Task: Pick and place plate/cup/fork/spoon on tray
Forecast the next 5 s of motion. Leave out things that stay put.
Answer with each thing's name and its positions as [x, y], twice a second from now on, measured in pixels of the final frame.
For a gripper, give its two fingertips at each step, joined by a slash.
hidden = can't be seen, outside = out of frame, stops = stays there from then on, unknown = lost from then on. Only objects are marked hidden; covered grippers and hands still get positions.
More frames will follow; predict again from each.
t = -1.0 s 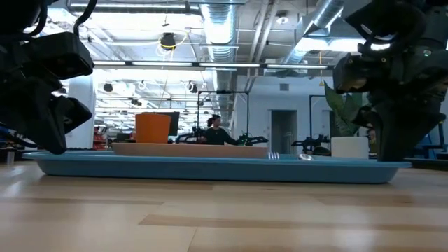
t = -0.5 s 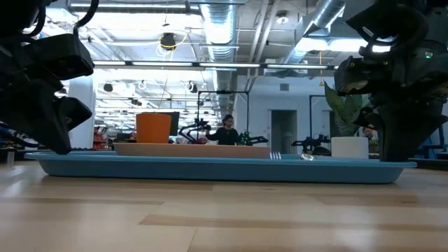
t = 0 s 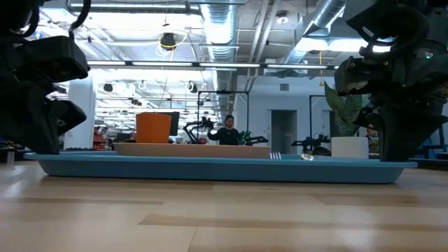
robot's left gripper: [49, 158]/[48, 158] [35, 159]/[34, 159] [35, 159]/[34, 159] [32, 143]/[31, 142] [92, 86]/[92, 86] [124, 77]/[124, 77] [118, 74]/[118, 74] [117, 60]/[117, 60] stops
robot's right gripper: [391, 174]/[391, 174] [393, 174]/[393, 174] [401, 175]/[401, 175] [401, 168]/[399, 168] [302, 109]/[302, 109] [277, 80]/[277, 80] [316, 87]/[316, 87] [334, 82]/[334, 82] [343, 73]/[343, 73] [343, 76]/[342, 77] [343, 76]/[342, 77]

